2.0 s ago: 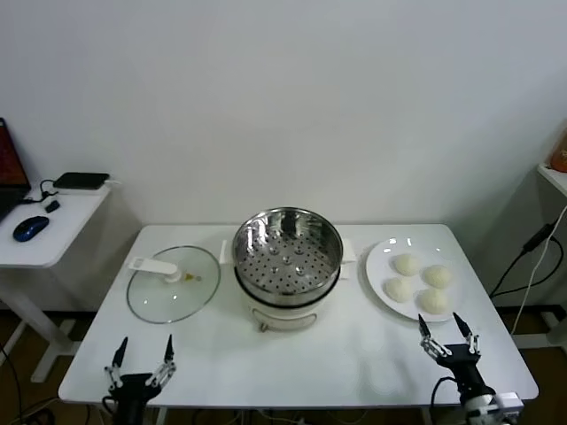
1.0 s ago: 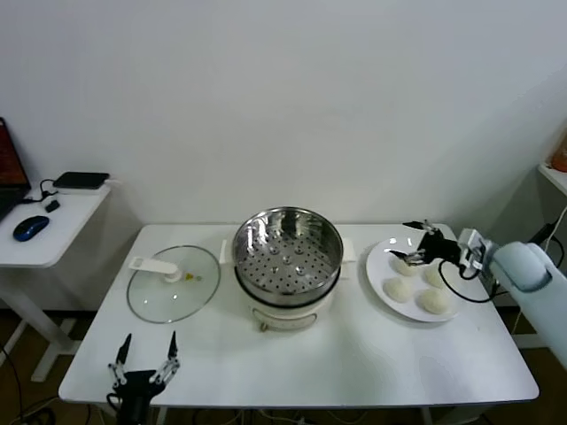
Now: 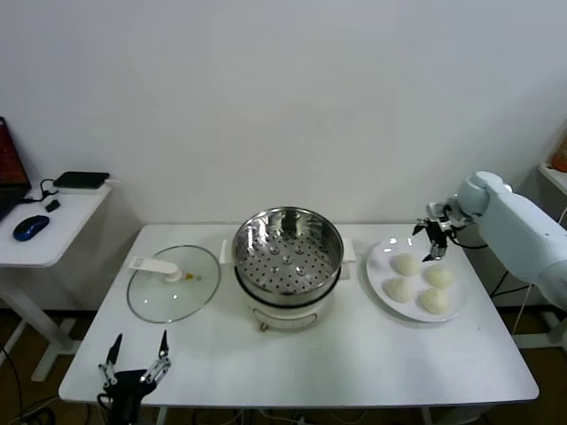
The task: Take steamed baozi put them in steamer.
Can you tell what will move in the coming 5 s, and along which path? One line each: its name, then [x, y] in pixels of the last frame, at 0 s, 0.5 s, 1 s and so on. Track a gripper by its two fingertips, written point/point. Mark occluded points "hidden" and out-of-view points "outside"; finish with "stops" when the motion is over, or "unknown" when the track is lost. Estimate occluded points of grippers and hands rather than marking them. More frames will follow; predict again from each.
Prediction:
white baozi: [407, 264] [407, 264] [407, 264] [407, 264] [407, 263] [407, 261] [399, 244] [373, 209] [333, 191] [294, 205] [280, 224]
robot's right gripper: [414, 237]/[422, 263] [408, 246]/[415, 273] [405, 249]/[412, 275] [405, 251]/[411, 276] [406, 253]/[411, 275] [406, 250]/[411, 271] [398, 233]/[407, 254] [368, 193]/[383, 212] [315, 175]/[337, 191] [276, 200]/[300, 212] [269, 219]/[293, 227]

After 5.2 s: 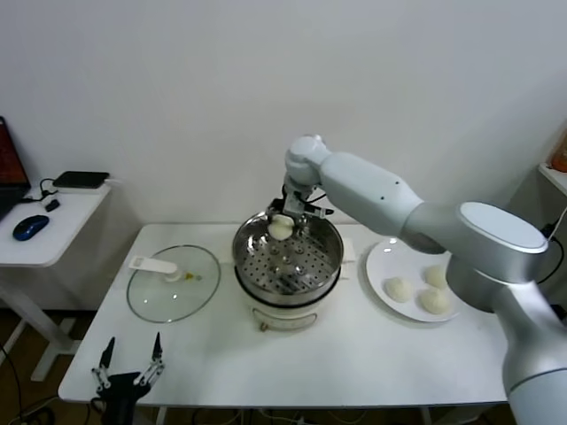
robot's left gripper: [112, 334]/[157, 329] [113, 334]/[157, 329] [113, 334]/[157, 329] [112, 330]/[157, 325] [120, 324]/[164, 321] [121, 325]/[166, 322] [119, 330]/[163, 326] stops
robot's right gripper: [273, 222]/[297, 230] [278, 229]/[301, 236] [275, 227]/[304, 237] [306, 205]/[336, 221] [385, 203]/[403, 232] [415, 244]/[426, 273] [407, 263]/[416, 290] [401, 272]/[410, 299] [397, 273]/[406, 300] [395, 276]/[402, 299] [394, 273]/[400, 295]

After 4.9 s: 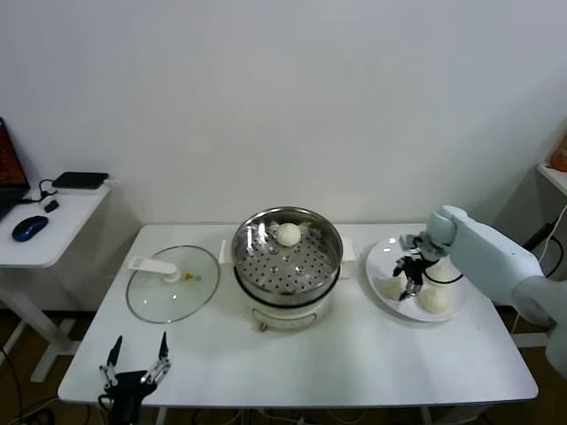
white baozi: [396, 289] [391, 258] [364, 213] [315, 203] [270, 228] [266, 239] [261, 250] [256, 260] stops
robot's left gripper: [120, 333]/[163, 329] [119, 333]/[162, 328] [122, 330]/[166, 326] [120, 327]/[164, 323] [119, 323]/[163, 318] [118, 324]/[162, 320] [119, 324]/[163, 320] [119, 325]/[164, 321] [122, 324]/[166, 320] [128, 315]/[171, 312] [127, 316]/[170, 313]
robot's right gripper: [395, 276]/[401, 297] [391, 247]/[397, 268] [365, 190]/[370, 213] [297, 186]/[303, 209] [267, 220]/[273, 242] [259, 240]/[265, 262] [256, 245]/[263, 268] [255, 244]/[263, 270] [281, 219]/[294, 246] [367, 202]/[383, 230] [424, 240]/[440, 268]

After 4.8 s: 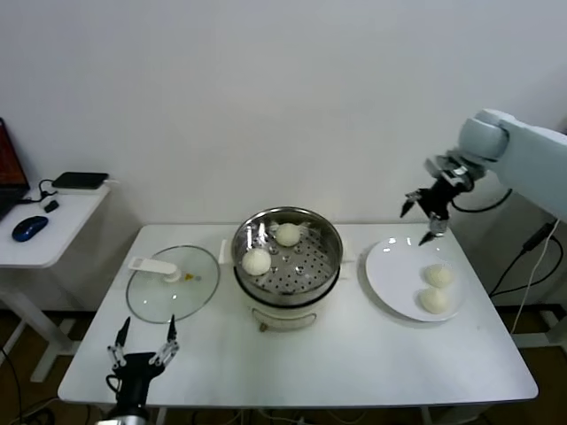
white baozi: [434, 301] [434, 301] [434, 301] [434, 301] [432, 301] [432, 300] [431, 286] [402, 230] [342, 203] [293, 240] [289, 270]
robot's left gripper: [128, 315]/[172, 312] [127, 318]/[170, 315] [122, 322]/[166, 319] [122, 323]/[166, 320] [123, 323]/[166, 320] [123, 324]/[166, 321] [122, 324]/[165, 321] [123, 325]/[166, 322] [118, 327]/[162, 324] [115, 326]/[159, 322] [114, 331]/[159, 327]
robot's right gripper: [407, 218]/[424, 247] [430, 261]/[447, 289] [429, 278]/[447, 305] [430, 283]/[447, 310] [426, 287]/[443, 312] [428, 290]/[441, 310] [425, 277]/[439, 297] [393, 222]/[414, 237] [330, 194]/[356, 205] [280, 235]/[307, 239] [277, 268]/[304, 269]

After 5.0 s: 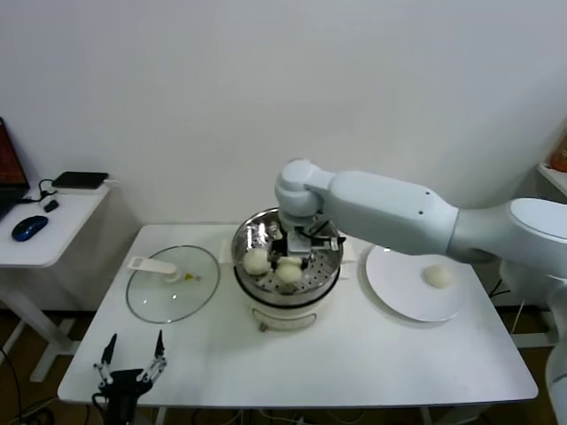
robot's left gripper: [114, 331]/[159, 327] [116, 331]/[160, 327] [117, 331]/[161, 327] [119, 330]/[163, 326] [128, 324]/[172, 322] [129, 321]/[173, 320] [125, 324]/[170, 322] [126, 325]/[170, 323] stops
robot's right gripper: [277, 269]/[304, 271] [276, 281]/[303, 282] [272, 280]/[306, 282] [284, 247]/[319, 255] [352, 201]/[378, 226] [425, 218]/[441, 246] [449, 239]/[463, 265] [444, 255]/[456, 281] [437, 259]/[448, 285] [434, 262]/[444, 288] [435, 266]/[442, 287]

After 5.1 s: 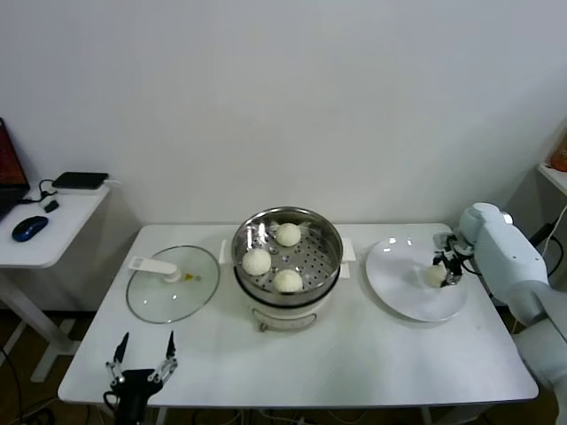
white baozi: [435, 275] [435, 263] [410, 225] [355, 191] [326, 207] [319, 225] [315, 241] [313, 255] stops
robot's right gripper: [435, 266]/[442, 286] [434, 255]/[441, 275] [410, 219]/[418, 240] [358, 177]/[367, 199] [321, 192]/[329, 214] [310, 223]/[318, 244] [308, 240]/[316, 260] [311, 243]/[319, 264] [307, 236]/[319, 262] [304, 207]/[312, 235] [335, 178]/[334, 209]

